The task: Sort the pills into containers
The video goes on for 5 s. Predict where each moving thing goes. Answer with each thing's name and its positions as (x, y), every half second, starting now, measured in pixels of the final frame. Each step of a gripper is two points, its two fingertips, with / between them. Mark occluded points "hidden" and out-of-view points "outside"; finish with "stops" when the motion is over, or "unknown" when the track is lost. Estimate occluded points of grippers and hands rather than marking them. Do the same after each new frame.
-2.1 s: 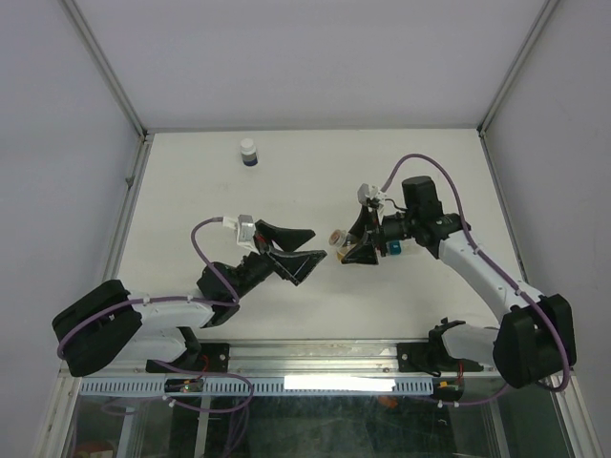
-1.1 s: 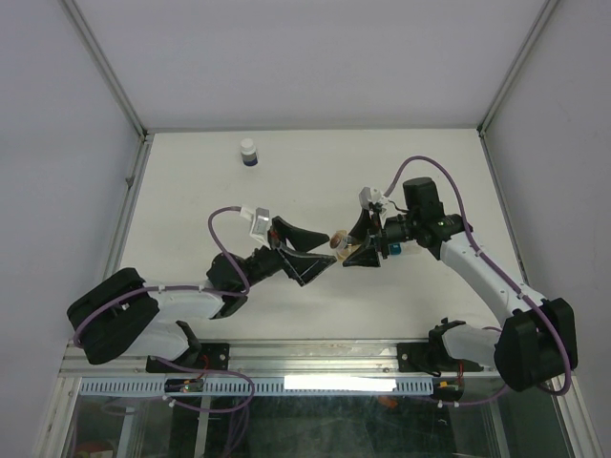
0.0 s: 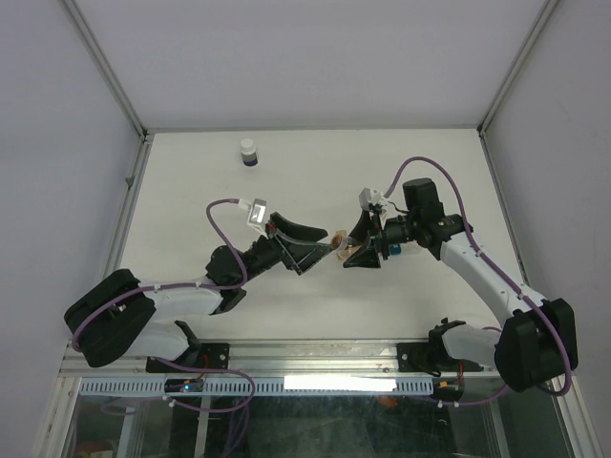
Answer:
small orange bottle cap: (339, 239) (340, 239) (341, 239) (343, 235) stops
robot's left gripper: (327, 232)/(333, 246) (336, 232)/(343, 239) (339, 233)/(348, 239) (343, 237)/(347, 239) (342, 226)/(351, 222) (324, 235)/(348, 231) (316, 220)/(334, 240) (339, 222)/(349, 238) (340, 220)/(350, 235) (339, 225)/(348, 237) (339, 226)/(345, 231)
robot's right gripper: (343, 263)/(341, 247) (343, 263)/(341, 247) (343, 262)/(342, 246) (343, 260)/(342, 245) (344, 247)/(347, 232) (343, 246)/(346, 231) (344, 252)/(344, 237) stops

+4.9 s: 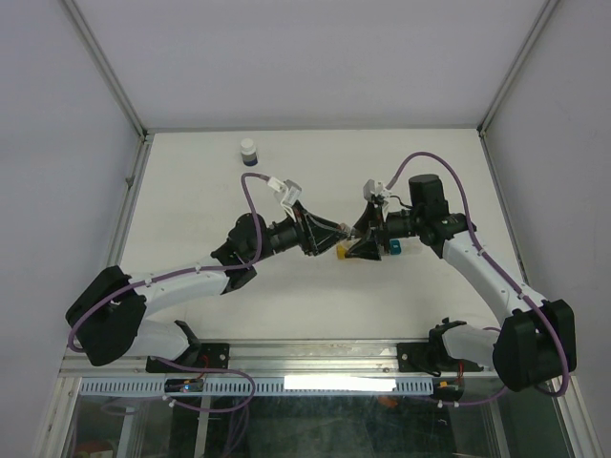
robot's left gripper: (341, 227)/(346, 232) (334, 228)/(342, 227) (332, 227)/(340, 226) (334, 226)/(343, 224) (334, 219)/(343, 214) (336, 223)/(355, 215) (310, 235)/(330, 244) (323, 222)/(335, 253) (341, 221)/(349, 246) (345, 228)/(351, 245) (347, 229)/(351, 238)
robot's right gripper: (344, 253)/(344, 238) (342, 250)/(344, 235) (341, 250)/(342, 235) (343, 247)/(344, 232) (344, 238)/(349, 222) (348, 239)/(351, 223) (349, 243)/(352, 226) (350, 258)/(349, 240) stops

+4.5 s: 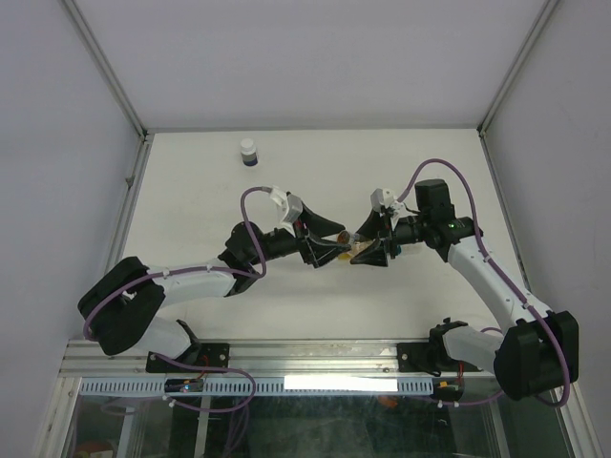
clear pill bottle: (357, 243) (358, 237) (359, 232) (358, 227) (363, 207) (365, 171) (398, 160) (385, 207) (372, 240) (364, 249) hidden
robot's left gripper: (345, 228)/(351, 245) (347, 230)/(351, 238) (344, 221)/(352, 219) (336, 217)/(343, 212) (294, 219)/(302, 214) (254, 234)/(264, 229) (246, 243)/(269, 231) (283, 237)/(304, 244) (290, 238)/(308, 249) (279, 235)/(301, 244) (273, 235)/(296, 244)
robot's right gripper: (350, 259)/(348, 242) (350, 257)/(349, 241) (349, 244)/(352, 229) (348, 239)/(353, 224) (352, 234)/(356, 219) (364, 171)/(368, 151) (384, 159)/(391, 142) (376, 222)/(380, 208) (365, 258)/(367, 243) (361, 261)/(363, 246) (358, 261)/(360, 246)

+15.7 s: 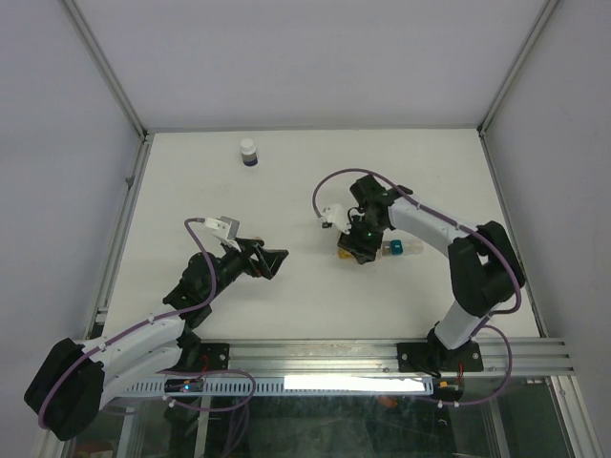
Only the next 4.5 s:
clear pill bottle: hidden (364, 190) (371, 198) (372, 203) (371, 203) (371, 204) (381, 214) (391, 225) (392, 232) (375, 237)
small orange bottle cap: (256, 243) (256, 243) (256, 243) (256, 243) (256, 243) (257, 243) (289, 248) (321, 252) stops
robot's left gripper: (262, 241)/(286, 250) (263, 231)/(288, 237) (253, 226)/(284, 226) (244, 237)/(265, 237) (249, 241)/(267, 241) (250, 243)/(265, 244) (271, 243)/(283, 243) (321, 252)/(326, 254) (327, 247)/(329, 251) (325, 248)/(327, 252)
robot's right gripper: (361, 261)/(364, 246) (347, 232)/(351, 219) (359, 211)/(361, 194) (361, 213)/(362, 198) (360, 214)/(361, 199) (360, 214)/(361, 200) (362, 215)/(363, 201) (376, 235)/(377, 214) (383, 243)/(385, 223) (365, 250)/(367, 230)

